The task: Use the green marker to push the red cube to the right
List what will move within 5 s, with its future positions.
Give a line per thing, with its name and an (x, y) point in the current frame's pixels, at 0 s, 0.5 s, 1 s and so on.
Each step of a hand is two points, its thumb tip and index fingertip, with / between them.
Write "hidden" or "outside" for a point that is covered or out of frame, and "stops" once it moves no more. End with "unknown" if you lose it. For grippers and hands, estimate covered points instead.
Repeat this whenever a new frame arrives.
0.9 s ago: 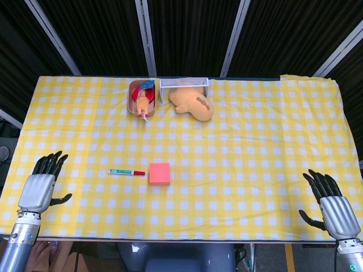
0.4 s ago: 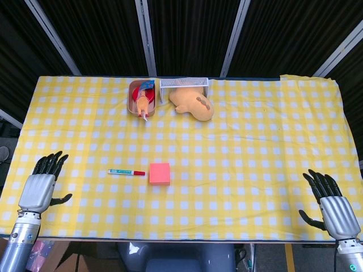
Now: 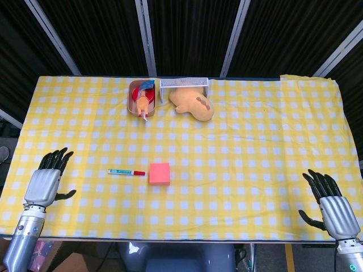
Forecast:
green marker with red cap: (126, 172) (126, 172) (126, 172) (126, 172) (126, 172) (128, 171) (130, 174) (144, 173) (157, 174) (162, 175) (175, 176)
red cube: (159, 174) (159, 174) (159, 174) (159, 174) (159, 174) (159, 174) (159, 174) (173, 174) (185, 176) (190, 177) (203, 180)
left robot hand: (75, 190)/(73, 152) (96, 177)/(97, 161) (115, 174)/(116, 162) (120, 176)/(121, 166) (121, 175)/(121, 169) (122, 174)/(122, 168) (123, 177)/(123, 171) (137, 176)/(138, 171) (150, 177)/(151, 171) (156, 177)/(156, 172) (168, 178)/(169, 173)

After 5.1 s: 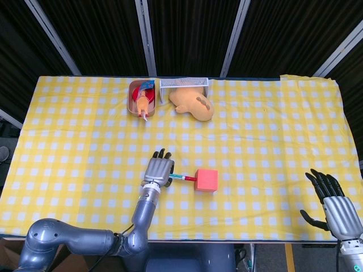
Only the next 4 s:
green marker with red cap: (179, 177) (190, 179) (191, 180) (205, 184) (201, 182) (178, 175) (143, 175) (126, 177) (126, 177)
red cube: (206, 180) (218, 184) (218, 184) (231, 186) stops
left robot hand: (171, 178)/(172, 173) (183, 181)/(184, 175) (183, 182)/(184, 176) (196, 185)/(197, 179) (194, 183)/(195, 178) (171, 176)/(172, 171) (137, 177)/(138, 172) (111, 182)/(113, 159) (103, 183)/(104, 146)

